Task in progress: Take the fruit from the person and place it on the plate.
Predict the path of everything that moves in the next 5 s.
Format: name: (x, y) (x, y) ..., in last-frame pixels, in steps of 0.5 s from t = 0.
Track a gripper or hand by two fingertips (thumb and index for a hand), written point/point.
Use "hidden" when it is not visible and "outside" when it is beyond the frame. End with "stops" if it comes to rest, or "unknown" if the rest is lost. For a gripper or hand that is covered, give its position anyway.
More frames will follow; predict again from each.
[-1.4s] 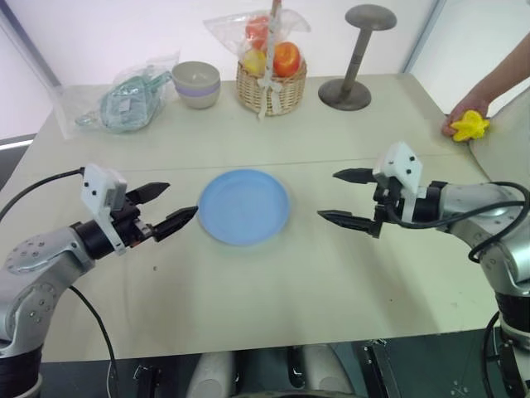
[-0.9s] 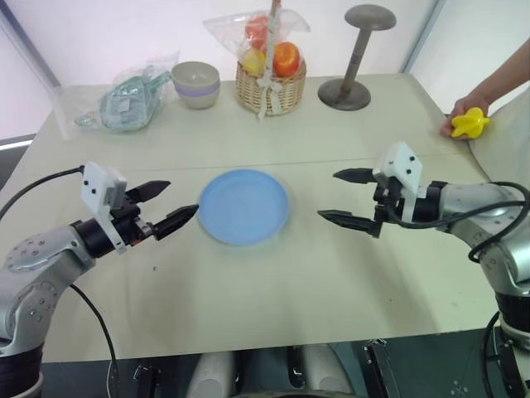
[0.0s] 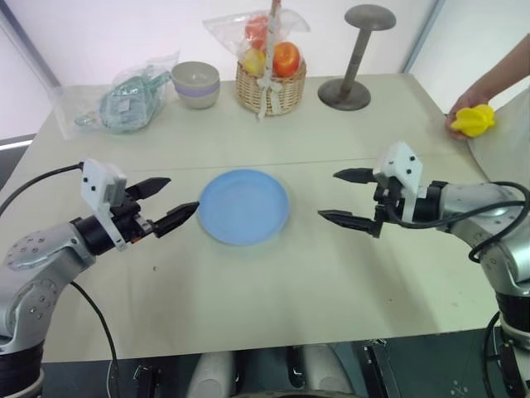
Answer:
yellow star fruit: (473, 120) (230, 58) (160, 57) (155, 59) (152, 59) (152, 61) (153, 64) (154, 65) (154, 64) (195, 142) (228, 188)
left gripper: (171, 179)/(200, 202) (170, 179)/(199, 202) (121, 150)/(163, 155) (111, 109)/(157, 107) (133, 84)/(175, 83) (133, 82)/(173, 80) (134, 81)/(172, 77) (135, 70)/(160, 63) (135, 69)/(159, 62) (182, 135)/(198, 145) (220, 173)/(230, 192)
right gripper: (333, 175)/(317, 212) (336, 168)/(318, 204) (336, 164)/(316, 198) (334, 162)/(313, 195) (333, 161)/(312, 194) (333, 160)/(312, 194) (333, 160)/(311, 194) (334, 160)/(312, 194) (334, 160)/(312, 194) (340, 165)/(324, 204) (329, 180)/(318, 221)
person's hand: (460, 110)/(454, 126) (236, 33)/(220, 38) (169, 30)/(149, 30) (162, 32)/(143, 31) (161, 32)/(142, 32) (162, 36)/(143, 34) (165, 40)/(145, 36) (167, 41)/(144, 37) (156, 31)/(137, 32) (379, 117)/(368, 115) (457, 149)/(451, 146)

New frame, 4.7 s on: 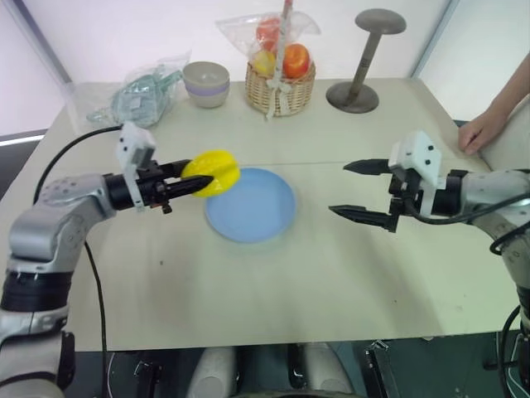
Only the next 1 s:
yellow star fruit: (211, 173) (233, 196) (233, 212)
left gripper: (200, 161)/(214, 178) (228, 179)/(237, 200) (238, 188)/(244, 220)
right gripper: (343, 167)/(329, 208) (323, 184)/(314, 226) (320, 185)/(310, 226)
person's hand: (468, 151)/(460, 148) (453, 149)/(448, 146) (451, 152)/(447, 148)

